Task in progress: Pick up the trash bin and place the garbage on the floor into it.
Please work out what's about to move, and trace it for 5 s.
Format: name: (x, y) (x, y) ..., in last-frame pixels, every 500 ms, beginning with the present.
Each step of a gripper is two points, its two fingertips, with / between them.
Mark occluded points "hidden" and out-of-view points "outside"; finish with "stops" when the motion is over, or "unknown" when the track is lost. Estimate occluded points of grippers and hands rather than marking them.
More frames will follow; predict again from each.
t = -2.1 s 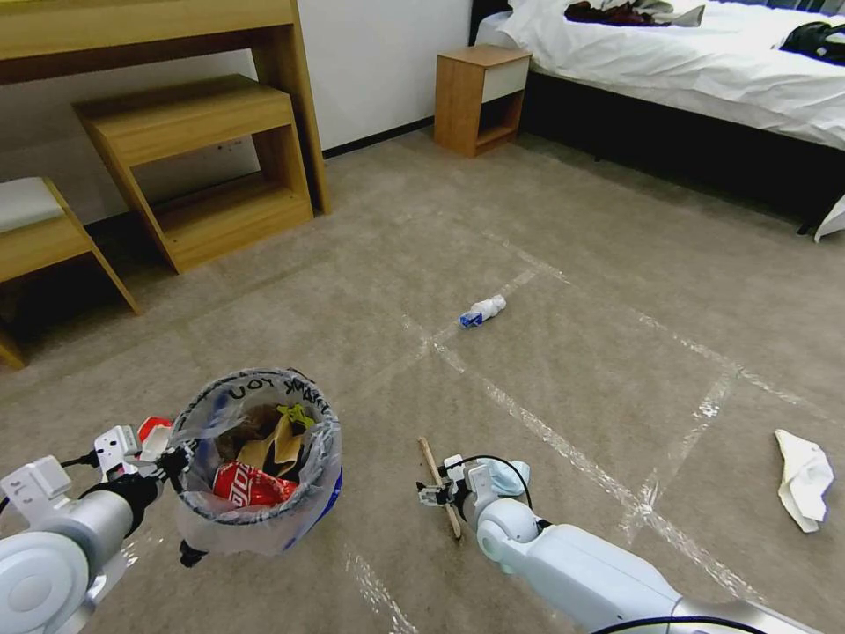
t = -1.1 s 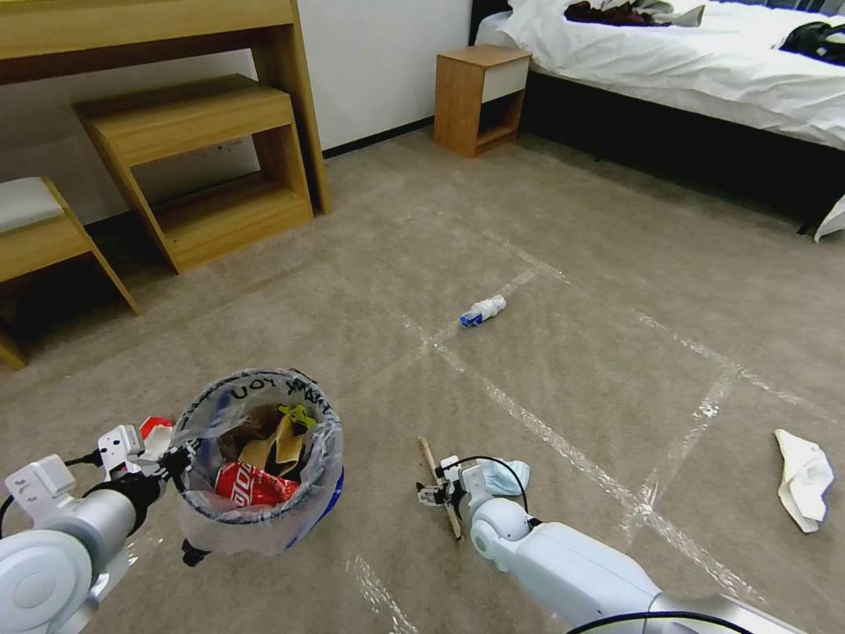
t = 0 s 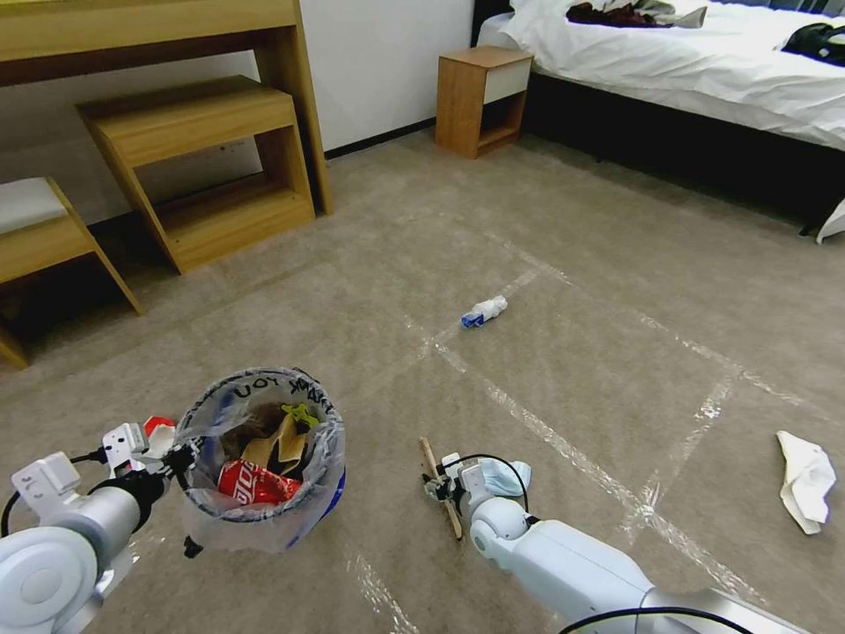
wooden stick: (442, 487) (452, 483) (454, 483) (454, 483) (454, 483) (454, 483) (453, 483) (450, 483) (450, 483) (449, 482) (451, 468)
robot's right gripper: (454, 467)/(426, 479) (447, 458)/(437, 461) (435, 435)/(435, 435) (446, 431)/(442, 432) (451, 440)/(424, 446) (465, 453)/(428, 464) (462, 456)/(425, 469) (463, 460)/(426, 473) (457, 459)/(425, 469) (449, 453)/(430, 458) (439, 447)/(439, 447)

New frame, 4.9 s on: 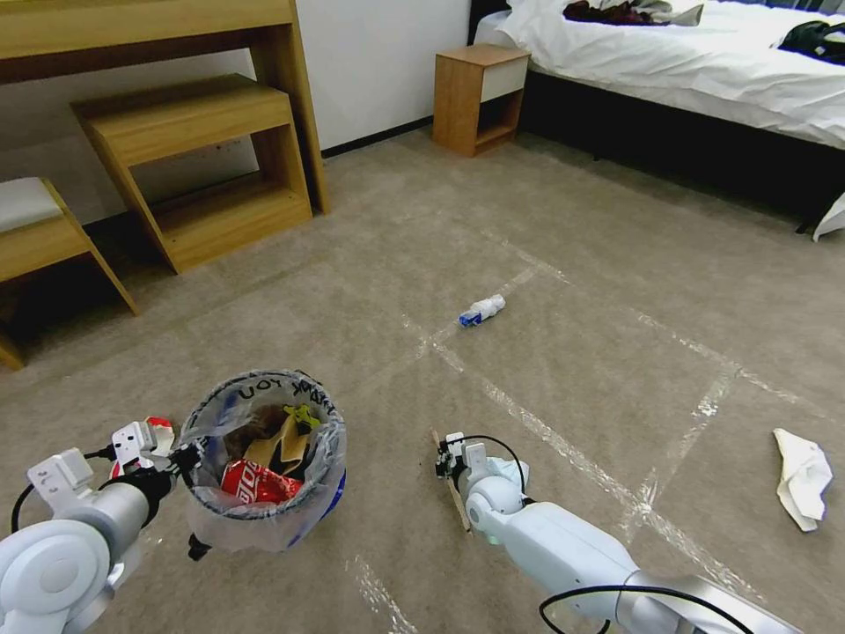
wooden stick: (452, 481) (449, 416) (447, 351) (425, 292) (326, 259) (233, 299) (213, 354) (220, 370) (228, 385) (244, 399) (266, 412)
robot's right gripper: (441, 450)/(439, 450) (431, 436)/(431, 436) (428, 367)/(428, 367) (430, 235)/(430, 235) (367, 181)/(367, 181) (232, 232)/(231, 232) (187, 326)/(187, 326) (203, 366)/(202, 367) (208, 373)/(208, 373) (218, 327)/(198, 351) (241, 297)/(201, 345)

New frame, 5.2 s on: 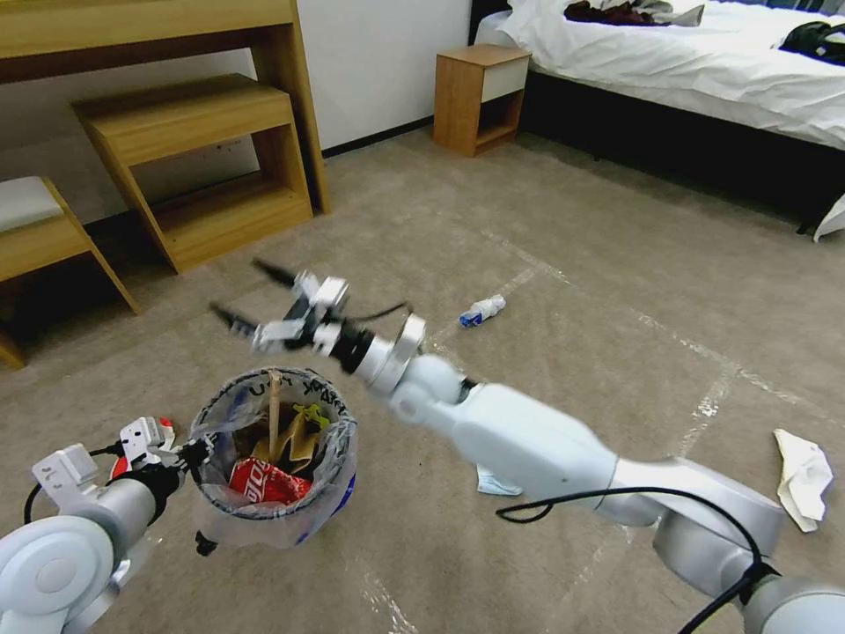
trash bin with plastic liner: (275, 457) (279, 456) (290, 456) (292, 456) (293, 455) (295, 459) stops
wooden stick: (275, 417) (278, 416) (289, 415) (292, 416) (293, 414) (293, 418) stops
robot's left gripper: (218, 432)/(218, 432) (222, 431)/(223, 431) (234, 430)/(235, 430) (236, 429)/(236, 429) (237, 429)/(238, 429) (237, 432)/(238, 432) stops
robot's right gripper: (259, 261)/(217, 305) (476, 156)/(433, 172) (586, 247)/(542, 260) (570, 341)/(538, 376) (553, 399)/(533, 442) (545, 449)/(536, 498) (548, 454)/(538, 501) (551, 438)/(535, 479) (531, 439)/(514, 477) (515, 449)/(497, 485) (517, 458)/(496, 491)

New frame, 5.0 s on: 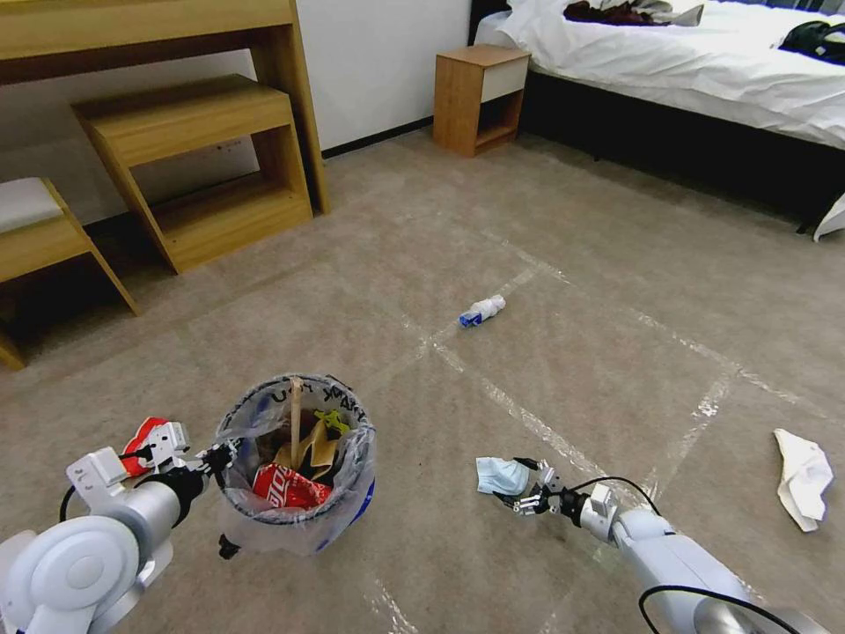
wooden stick: (296, 424) (296, 424) (294, 423) (295, 423) (297, 423) (297, 424) (298, 424) (298, 422) (294, 411) stops
light blue face mask: (502, 475) (502, 475) (502, 475) (501, 475) (497, 474) (496, 460) (499, 439) (498, 400) (488, 285) (442, 281) (370, 352)
robot's left gripper: (241, 438)/(241, 437) (241, 437)/(241, 437) (241, 436)/(242, 436) (241, 435)/(241, 435) (243, 437)/(243, 437) (245, 437)/(245, 437) (244, 437)/(244, 437) (242, 434)/(242, 434) (240, 426)/(240, 425) stops
robot's right gripper: (517, 458)/(496, 491) (514, 460)/(493, 494) (518, 461)/(497, 494) (519, 459)/(498, 492) (511, 460)/(491, 490) (503, 461)/(494, 475) (498, 458)/(496, 461) (511, 393)/(511, 394) (510, 265)/(510, 265) (402, 293)/(402, 293) (323, 385)/(323, 386)

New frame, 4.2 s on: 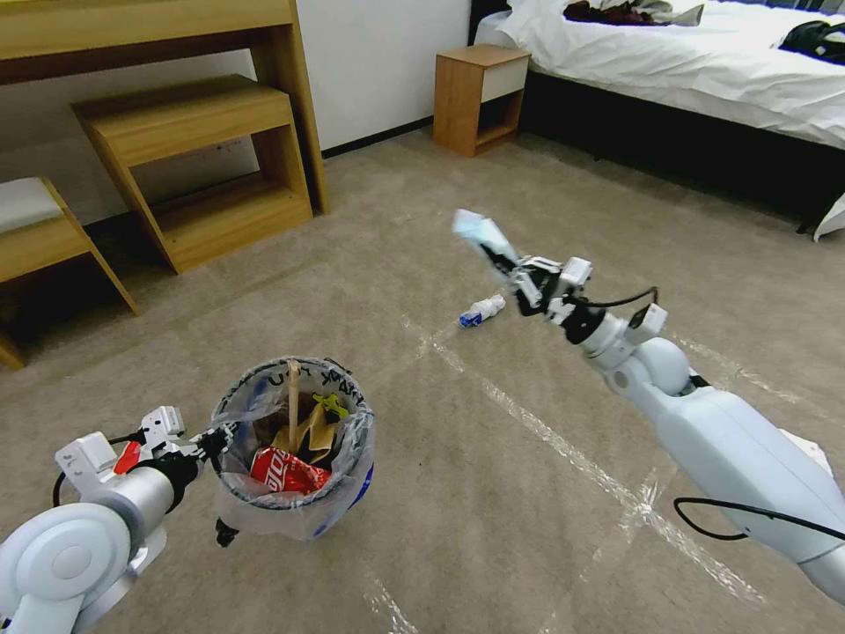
light blue face mask: (485, 239) (413, 310) (341, 380) (298, 428) (296, 435) (297, 444) (307, 463) stops
robot's right gripper: (488, 246)/(488, 246) (358, 330)/(358, 331) (318, 402)/(318, 403) (308, 435)/(308, 435) (305, 433)/(304, 443) (301, 405)/(299, 455) (305, 389)/(301, 461) (361, 241)/(336, 310) (516, 180)/(465, 205) (620, 244)/(563, 251) (652, 299)/(588, 297)

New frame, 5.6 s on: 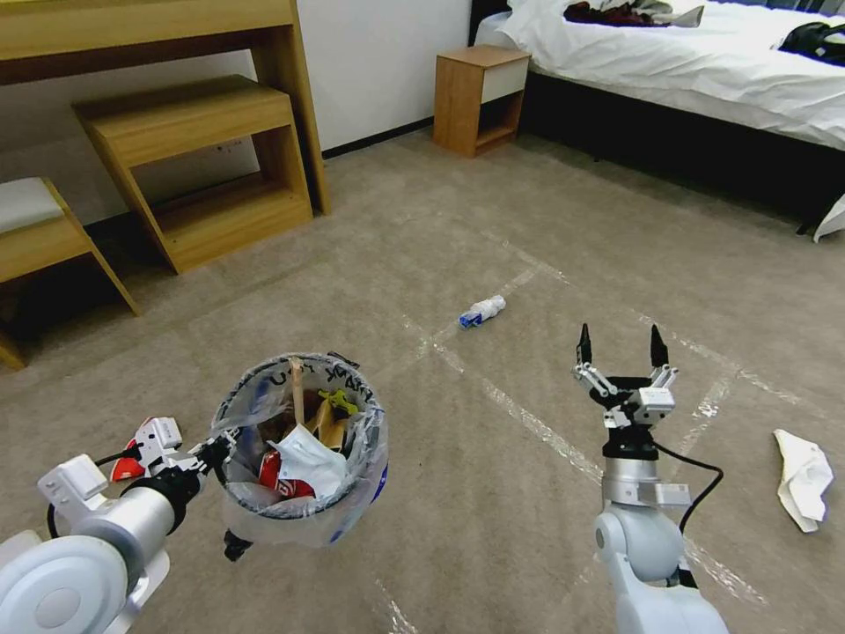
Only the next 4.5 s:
robot's right gripper: (653, 332)/(585, 330) (643, 333)/(576, 332) (636, 334)/(570, 335) (629, 334)/(564, 335) (624, 334)/(561, 335) (622, 334)/(559, 335) (621, 335)/(557, 336) (627, 332)/(562, 333) (600, 324)/(560, 367) (584, 416)/(583, 469)

